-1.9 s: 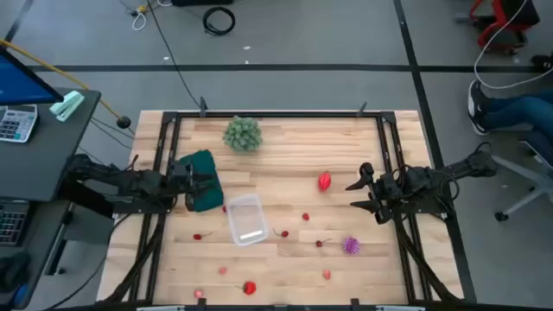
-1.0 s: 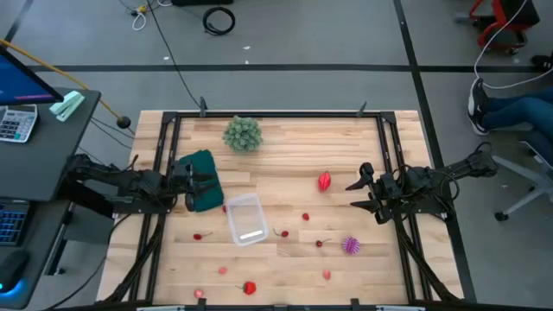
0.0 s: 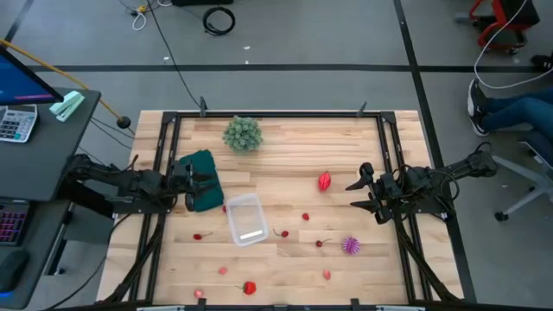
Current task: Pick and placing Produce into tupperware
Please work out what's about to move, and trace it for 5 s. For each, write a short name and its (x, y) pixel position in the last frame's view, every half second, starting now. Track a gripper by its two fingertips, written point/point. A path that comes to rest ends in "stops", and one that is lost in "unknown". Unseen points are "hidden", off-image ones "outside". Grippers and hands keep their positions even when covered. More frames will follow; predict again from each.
robot's left gripper: (216, 176)/(217, 183) (216, 175)/(217, 182) (216, 172)/(217, 180) (214, 170)/(214, 176) stops
robot's right gripper: (350, 204)/(345, 190) (350, 204)/(345, 190) (358, 192)/(354, 177) (365, 180)/(359, 167) (344, 229)/(343, 222) (337, 236)/(336, 226) (326, 228)/(322, 214) (330, 238)/(326, 225) (330, 242)/(327, 229) (330, 241)/(328, 231) (326, 238)/(326, 237)

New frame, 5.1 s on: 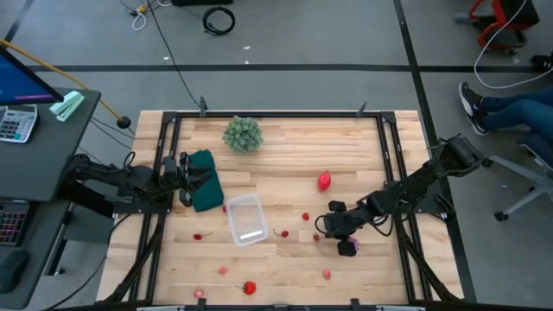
dark red cherry: (316, 238) (288, 209) (247, 213) (243, 220) (245, 218) (246, 216) stops
large red fruit: (324, 181) (324, 181) (324, 181) (324, 181) hidden hidden hidden (346, 179) (346, 179) (347, 179) hidden
robot's right gripper: (325, 238)/(325, 238) (297, 210)/(297, 209) (257, 213)/(257, 213) (250, 219)/(250, 217) (261, 196)/(262, 187) (319, 174)/(326, 162) (321, 177)/(332, 169) (318, 175)/(329, 167) (335, 183)/(339, 170) (340, 187)/(342, 173) (350, 189)/(351, 175)

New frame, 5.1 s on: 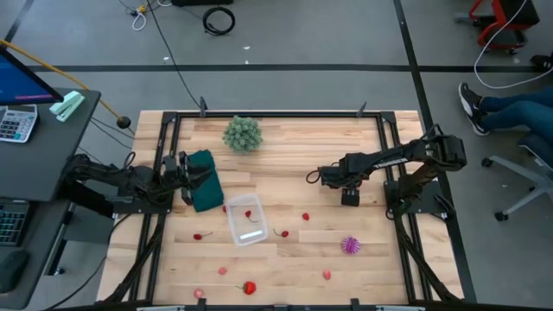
large red fruit: hidden hidden hidden (263, 205) (247, 215) (245, 225) stops
robot's left gripper: (212, 166)/(213, 171) (212, 166)/(213, 171) (212, 166)/(213, 171) (211, 164)/(212, 170) (208, 160)/(208, 166) (208, 160)/(208, 166) (213, 167)/(214, 173) (217, 182)/(218, 190) (224, 212)/(226, 219) (225, 220)/(227, 226) (226, 217)/(228, 223)
robot's right gripper: (351, 189)/(352, 175) (350, 185)/(352, 173) (325, 178)/(330, 168) (262, 202)/(262, 189) (244, 226)/(244, 214) (245, 232)/(243, 218) (248, 219)/(245, 202) (285, 194)/(285, 178) (290, 190)/(293, 174) (296, 194)/(298, 178) (296, 194)/(298, 178)

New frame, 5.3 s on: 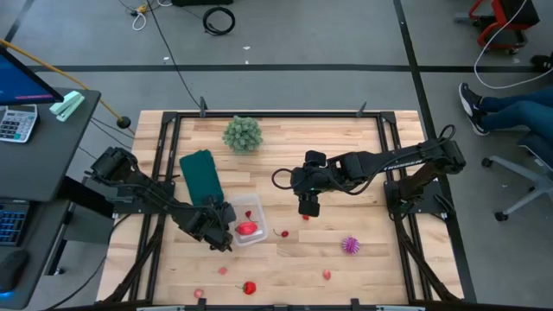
robot's left gripper: (227, 214)/(229, 220) (228, 212)/(230, 217) (225, 213)/(225, 213) (241, 216)/(242, 216) (240, 220)/(241, 221) (224, 223)/(226, 231) (211, 229)/(213, 236) (201, 236)/(205, 246) (199, 233)/(203, 241) (199, 225)/(202, 234) (200, 225)/(203, 234)

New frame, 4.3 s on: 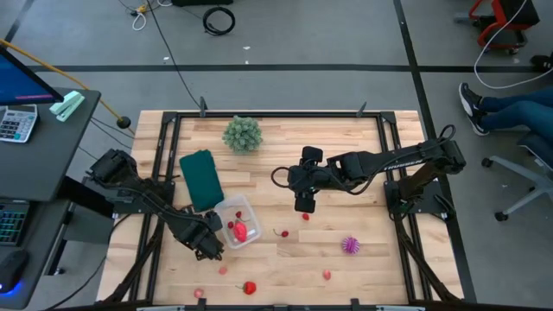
robot's left gripper: (200, 227)/(203, 236) (201, 226)/(204, 235) (202, 227)/(204, 234) (214, 233)/(214, 234) (241, 218)/(241, 218) (244, 208)/(246, 212) (252, 199)/(255, 207) (253, 193)/(256, 200) stops
robot's right gripper: (290, 188)/(293, 172) (290, 188)/(293, 172) (290, 188)/(293, 172) (290, 188)/(293, 172) (289, 188)/(292, 172) (297, 204)/(298, 188) (300, 220)/(301, 205) (303, 218)/(307, 205) stops

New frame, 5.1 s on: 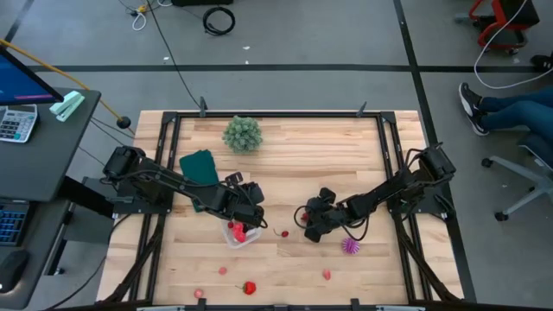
small red strawberry: (306, 217) hidden hidden hidden hidden (307, 215) (296, 212) (270, 213) hidden hidden (244, 219)
robot's left gripper: (253, 192)/(256, 200) (251, 191)/(253, 198) (245, 185)/(247, 191) (244, 186)/(247, 192) (245, 186)/(247, 192) (245, 186)/(247, 192) (240, 177)/(242, 181) (221, 150)/(223, 152) (220, 145)/(222, 148) (220, 145)/(221, 148) (227, 165)/(228, 167)
robot's right gripper: (302, 219)/(307, 208) (302, 218)/(304, 213) (303, 222)/(304, 216) (310, 224)/(315, 214) (310, 221)/(314, 212) (310, 218)/(313, 212) (304, 217)/(307, 212) (271, 209)/(271, 203) (241, 228)/(241, 222) (241, 228)/(241, 219) (259, 223)/(258, 212)

